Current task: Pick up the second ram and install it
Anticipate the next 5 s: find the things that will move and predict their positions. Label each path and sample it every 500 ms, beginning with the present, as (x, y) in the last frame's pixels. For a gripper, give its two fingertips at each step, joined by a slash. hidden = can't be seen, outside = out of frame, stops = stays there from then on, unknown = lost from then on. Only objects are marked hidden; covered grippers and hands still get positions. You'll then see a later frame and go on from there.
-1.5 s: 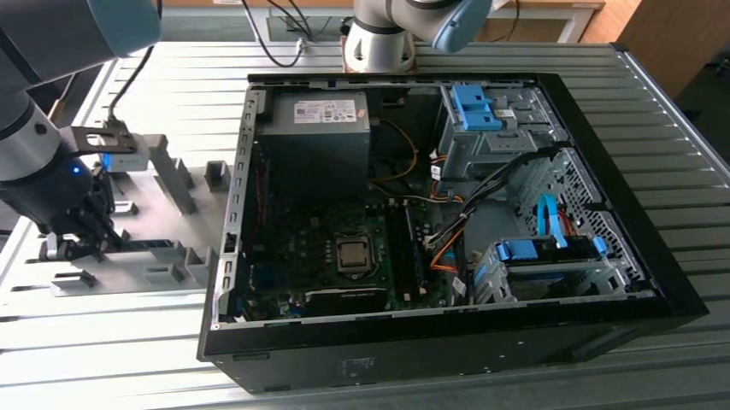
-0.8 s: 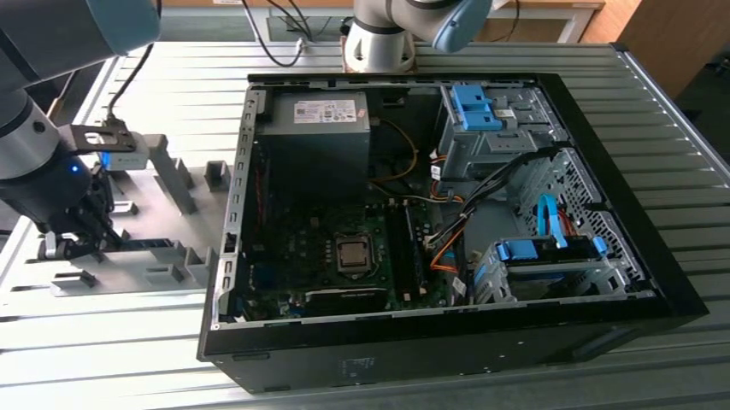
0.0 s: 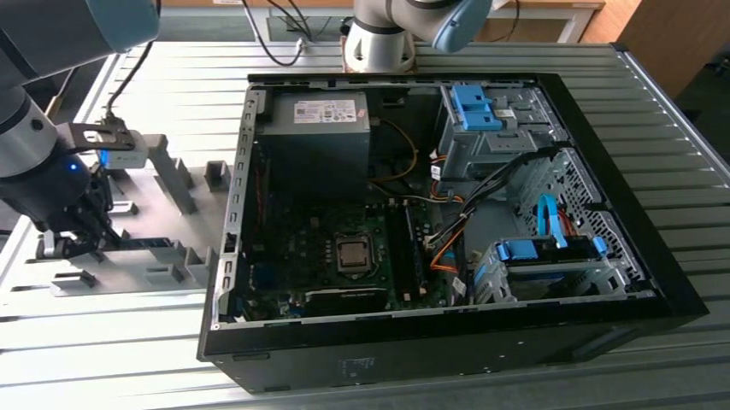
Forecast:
green RAM stick: (100, 249) (100, 248) (99, 248) (98, 247) (97, 245) (96, 244) (95, 242) (94, 241) (93, 238) stops
gripper: (114, 246)/(113, 248) (113, 245)/(112, 248) (113, 244)/(112, 247) (112, 244)/(111, 246) (111, 243)/(110, 246) (110, 242)/(109, 245) (108, 240)/(107, 243) (106, 238)/(105, 241) (105, 237)/(104, 239) stops

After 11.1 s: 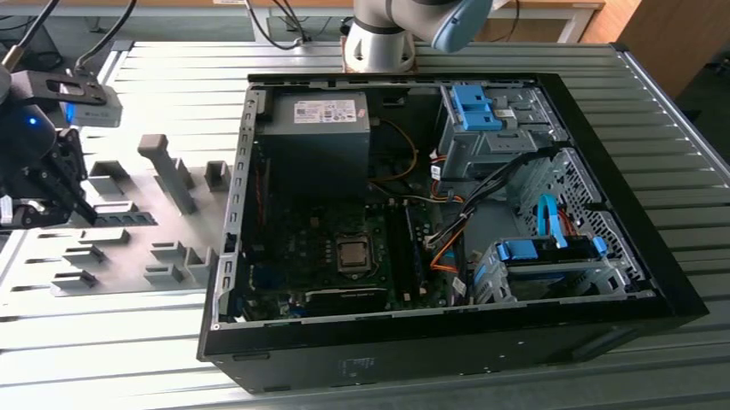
green RAM stick: (79, 223) (78, 222) (77, 221) (75, 220) (74, 219) (73, 218) (72, 217) stops
gripper: (90, 223)/(89, 225) (89, 222)/(88, 224) (88, 221)/(87, 223) (87, 220)/(86, 222) (86, 219)/(85, 221) (85, 217)/(84, 220) (84, 216)/(82, 219) stops

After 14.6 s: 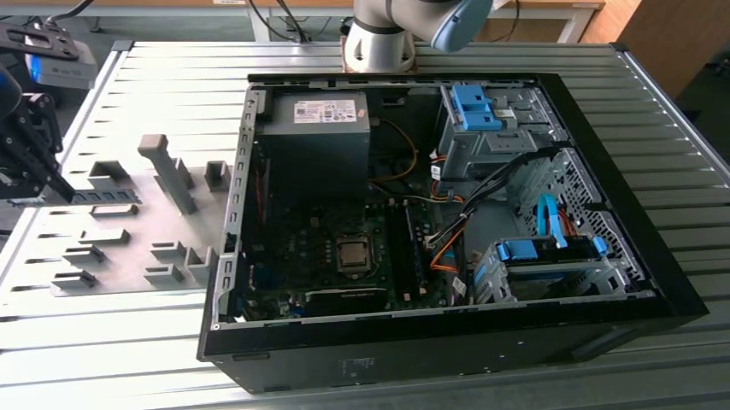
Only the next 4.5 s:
green RAM stick: (55, 202) (54, 201) (53, 200) (52, 199) (51, 198) (50, 197) (48, 196) (47, 195) stops

